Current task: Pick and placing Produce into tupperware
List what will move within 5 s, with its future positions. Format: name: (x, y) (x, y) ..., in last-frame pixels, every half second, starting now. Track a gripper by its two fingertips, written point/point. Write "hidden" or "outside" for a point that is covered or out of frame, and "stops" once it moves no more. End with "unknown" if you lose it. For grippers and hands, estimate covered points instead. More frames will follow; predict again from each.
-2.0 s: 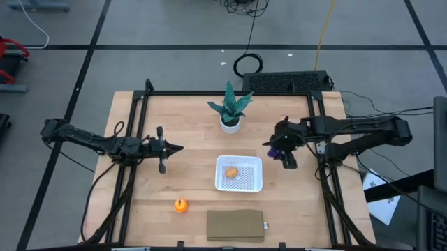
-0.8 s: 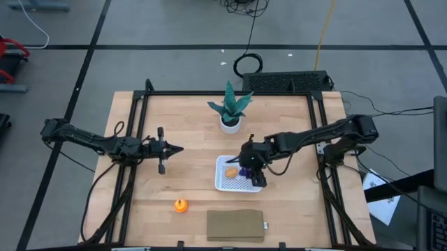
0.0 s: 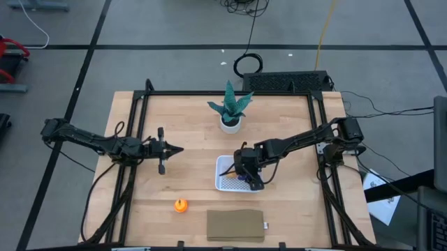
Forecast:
robot's right gripper: (246, 181)/(244, 172) (245, 181)/(241, 172) (244, 182)/(241, 173) (244, 183)/(240, 174) (245, 184)/(240, 173) (243, 179)/(240, 167) (231, 154)/(231, 149) (229, 148)/(229, 148) (229, 153)/(229, 153) (230, 156)/(230, 156) (230, 158)/(230, 158)

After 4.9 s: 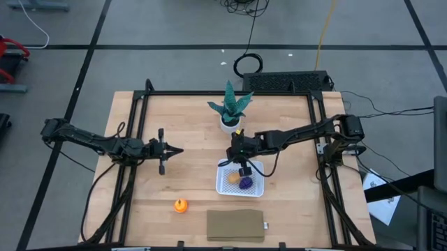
robot's left gripper: (183, 151)/(183, 151) (183, 151)/(183, 151) (183, 151)/(183, 151) (183, 151)/(183, 151) (183, 151)/(183, 151) (183, 151)/(183, 151) (183, 158)/(183, 158) (185, 173)/(185, 173) (184, 183)/(184, 183) (181, 191)/(181, 191) (185, 190)/(183, 203)
robot's right gripper: (230, 158)/(230, 158) (231, 153)/(231, 153) (247, 148)/(247, 148) (261, 143)/(261, 143) (268, 139)/(268, 139) (269, 138)/(269, 138) (269, 144)/(269, 144) stops

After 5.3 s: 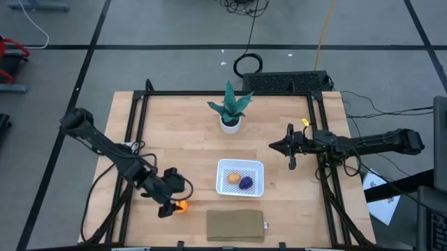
orange toy fruit: (181, 206) (181, 206) (181, 206) (181, 206) (181, 206) (181, 206) hidden hidden hidden (180, 181) (183, 169)
robot's left gripper: (184, 190)/(183, 210) (183, 194)/(182, 213) (182, 196)/(182, 215) (183, 197)/(183, 216) (182, 198)/(182, 217) (184, 195)/(184, 214) (183, 196)/(183, 215) (181, 199)/(181, 211) (179, 193)/(177, 206) (184, 178)/(182, 192) (190, 163)/(187, 176)

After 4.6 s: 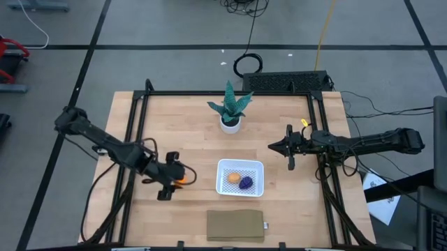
orange toy fruit: (180, 181) (184, 166) (191, 157) (207, 165) (226, 168) (238, 173) hidden hidden hidden hidden (231, 183)
robot's left gripper: (185, 175)/(183, 188) (191, 161)/(188, 175) (197, 151)/(196, 164) (212, 160)/(210, 172) (231, 163)/(228, 174) (243, 168)/(239, 179) (240, 172)/(233, 181) (238, 177)/(231, 186) (238, 177)/(230, 186) (237, 180)/(229, 188) (238, 180)/(228, 189)

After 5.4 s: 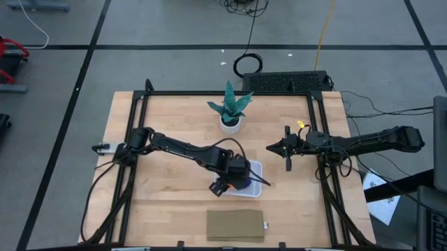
robot's left gripper: (238, 175)/(230, 185) (240, 161)/(237, 167) (232, 151)/(232, 151) (225, 155)/(225, 155) (223, 161)/(223, 161) (228, 154)/(228, 155) (227, 148)/(227, 148) (209, 150)/(209, 150) (194, 138)/(194, 138) (181, 139)/(181, 139) (178, 144)/(178, 144)
robot's right gripper: (266, 148)/(266, 148) (266, 148)/(266, 148) (266, 148)/(266, 148) (266, 148)/(266, 148) (266, 148)/(266, 148) (266, 148)/(266, 148) (267, 149)/(267, 149) (270, 150)/(270, 150) (272, 149)/(272, 149) (276, 148)/(276, 148) (276, 148)/(276, 148)

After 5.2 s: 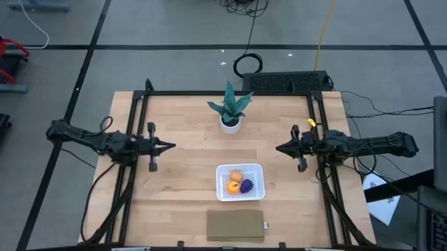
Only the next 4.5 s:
robot's left gripper: (176, 145)/(176, 145) (172, 145)/(172, 145) (171, 155)/(171, 155) (171, 158)/(171, 158) stops

